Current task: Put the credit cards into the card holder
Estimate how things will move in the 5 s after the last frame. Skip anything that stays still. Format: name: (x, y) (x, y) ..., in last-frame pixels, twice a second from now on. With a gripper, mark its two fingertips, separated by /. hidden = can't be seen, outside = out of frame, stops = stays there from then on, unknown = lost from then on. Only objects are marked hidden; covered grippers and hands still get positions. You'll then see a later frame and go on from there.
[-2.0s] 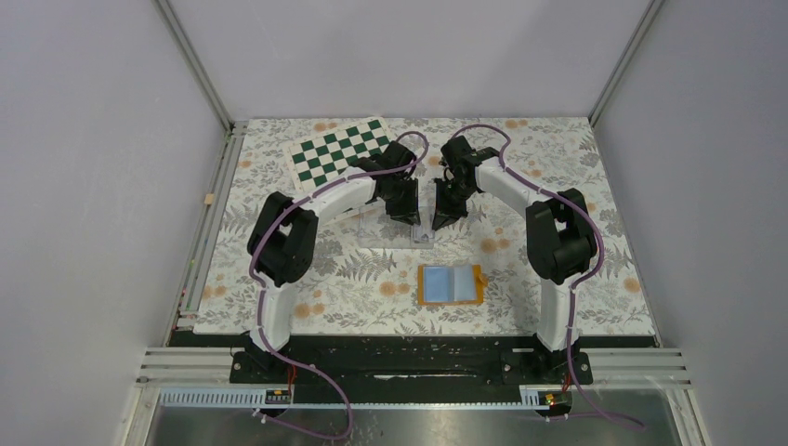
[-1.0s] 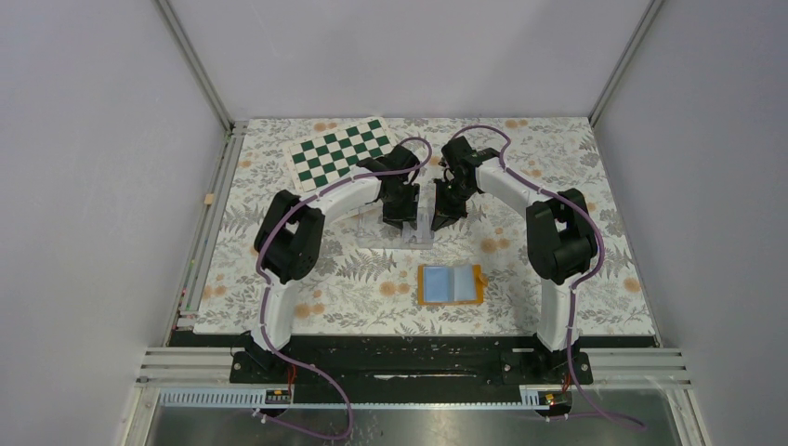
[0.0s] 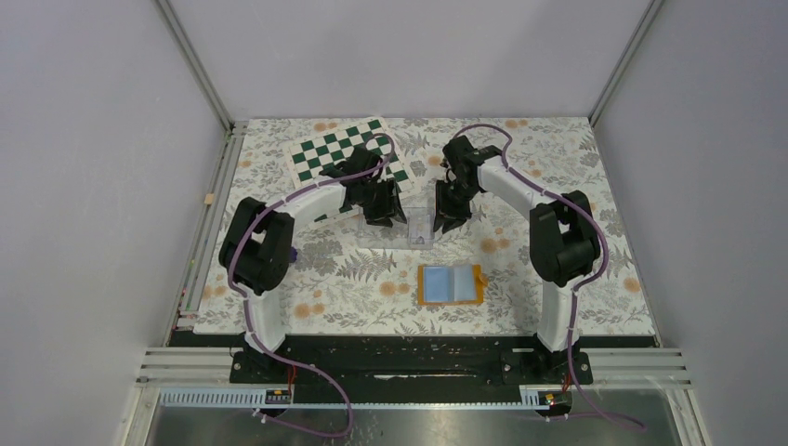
robot's left gripper: (394, 224)/(406, 221) (404, 227)/(413, 224) (408, 230)/(415, 228) (411, 229)/(412, 229) (412, 226)/(412, 226) (415, 222)/(420, 220) (405, 223)/(418, 220) (399, 227)/(409, 222) (401, 227)/(410, 223) (407, 227)/(413, 223) (410, 224)/(414, 222)
robot's right gripper: (435, 230)/(442, 232) (437, 221)/(438, 221) (436, 220)/(437, 220) (436, 220)/(437, 220) (436, 220)/(437, 220) (436, 220)/(437, 220) (436, 220)/(437, 220) (426, 217)/(426, 217) (426, 227)/(426, 227) (426, 231)/(426, 231) (424, 234)/(424, 234)

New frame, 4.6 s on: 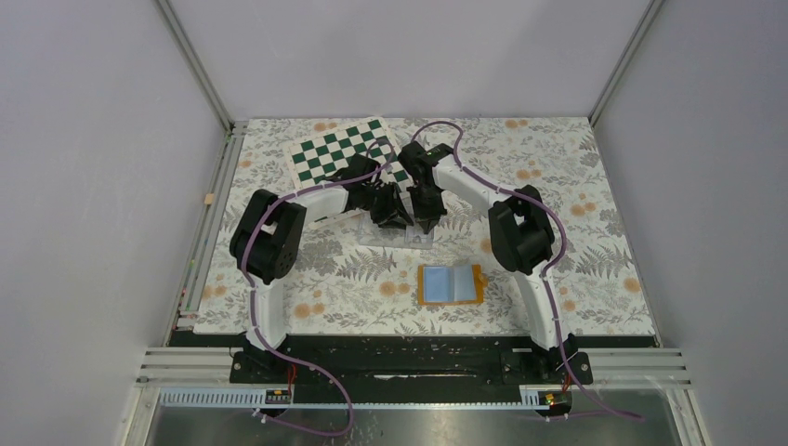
silver credit card: (420, 228) (420, 228) (422, 228) (425, 226) (421, 213) (416, 210) (421, 238) (418, 242) (418, 243) (420, 249) (433, 264)
robot's left gripper: (407, 226)/(413, 223) (411, 225)/(415, 223) (416, 224)/(420, 221) (424, 230)/(427, 228) (419, 215)/(420, 215) (411, 228)/(411, 228) (417, 237)/(417, 237) (417, 239)/(417, 239) (418, 240)/(418, 240) (418, 242)/(419, 238) (398, 255)/(413, 242)
robot's right gripper: (426, 232)/(426, 232) (423, 234)/(423, 234) (424, 233)/(424, 233) (425, 223)/(426, 223) (424, 211)/(454, 208) (427, 221)/(448, 226) (419, 214)/(420, 218) (421, 228)/(422, 233) (422, 233)/(423, 236) (420, 234)/(420, 234) (443, 258)/(443, 258)

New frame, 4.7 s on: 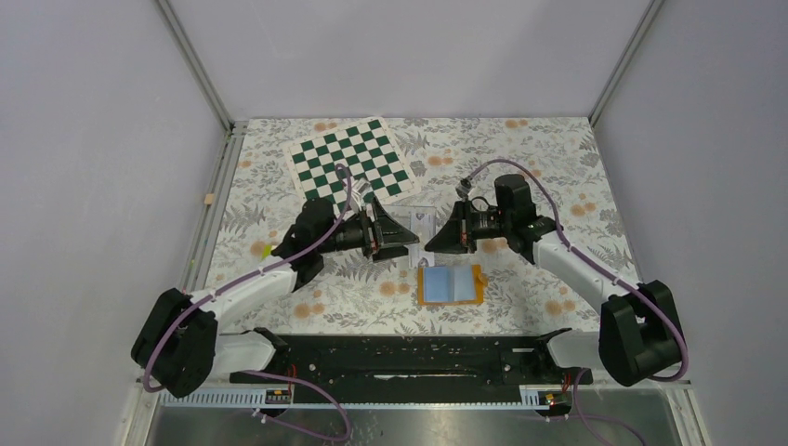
silver credit card: (421, 255) (443, 272) (460, 283) (458, 274) (457, 274) (457, 280) (457, 285) (457, 292) (455, 291) (450, 287) (446, 283)
robot's left gripper: (409, 250)/(418, 237) (393, 266)/(410, 251) (412, 277)/(420, 274) (417, 285)/(422, 283) stops
robot's right gripper: (426, 248)/(426, 248) (451, 268)/(451, 268) (462, 280)/(462, 280) (462, 268)/(462, 268) (460, 271)/(460, 271) (459, 277)/(459, 277) (459, 284)/(459, 284) (457, 288)/(457, 288) (456, 287)/(456, 287) (452, 282)/(452, 282) (446, 281)/(446, 281)

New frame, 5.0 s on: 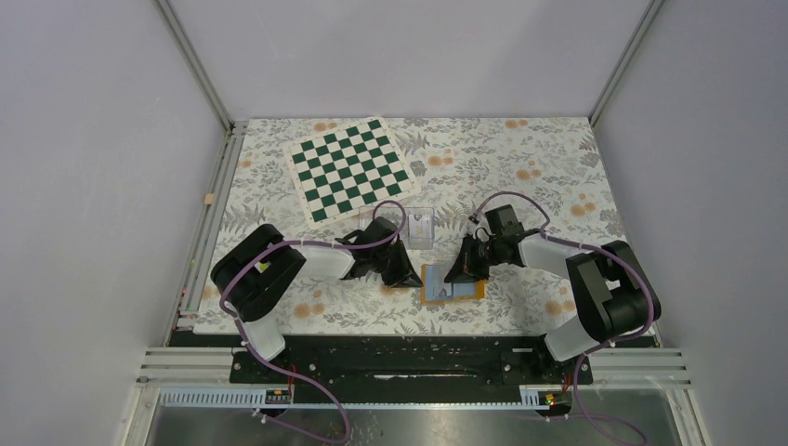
robot's left gripper: (421, 284)/(421, 284) (421, 285)/(421, 284) (417, 289)/(417, 288) (414, 290)/(415, 290) (414, 290)/(415, 290) (421, 293)/(430, 288) (431, 290)/(439, 287) (434, 290)/(441, 287) (440, 285)/(447, 281) (432, 287)/(440, 284) (430, 288)/(438, 286)
robot's right gripper: (445, 281)/(445, 281) (443, 291)/(450, 294) (431, 285)/(443, 290) (425, 286)/(442, 292) (436, 289)/(459, 291) (449, 290)/(459, 291) (462, 296)/(462, 296) stops

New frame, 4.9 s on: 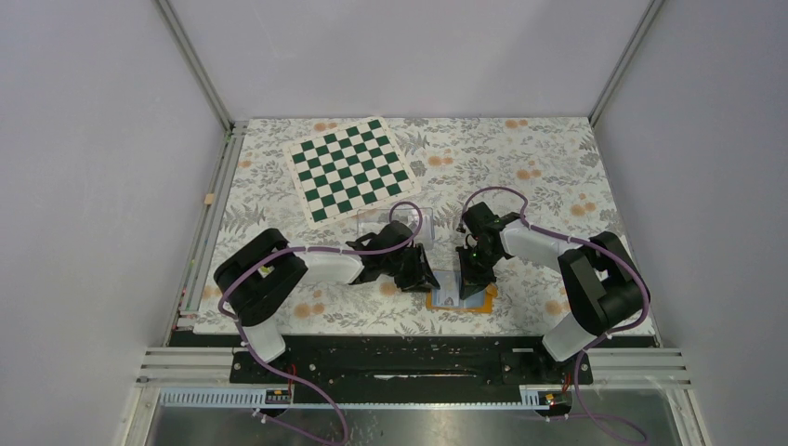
robot's left gripper: (431, 288)/(438, 286) (435, 284)/(442, 283) (436, 287)/(442, 285) (437, 287)/(444, 286) (443, 286)/(449, 284) (446, 288)/(447, 287) (444, 279)/(445, 278) (443, 274)/(445, 274) (445, 281)/(447, 282) (444, 282)/(445, 282) (436, 279)/(437, 279)
robot's right gripper: (462, 297)/(462, 297) (462, 297)/(462, 297) (462, 297)/(462, 297) (461, 298)/(461, 298) (461, 299)/(461, 299) (459, 293)/(465, 293) (465, 282)/(473, 282) (474, 274)/(482, 275) (472, 275)/(479, 275) (477, 283)/(477, 283) (491, 293)/(491, 293)

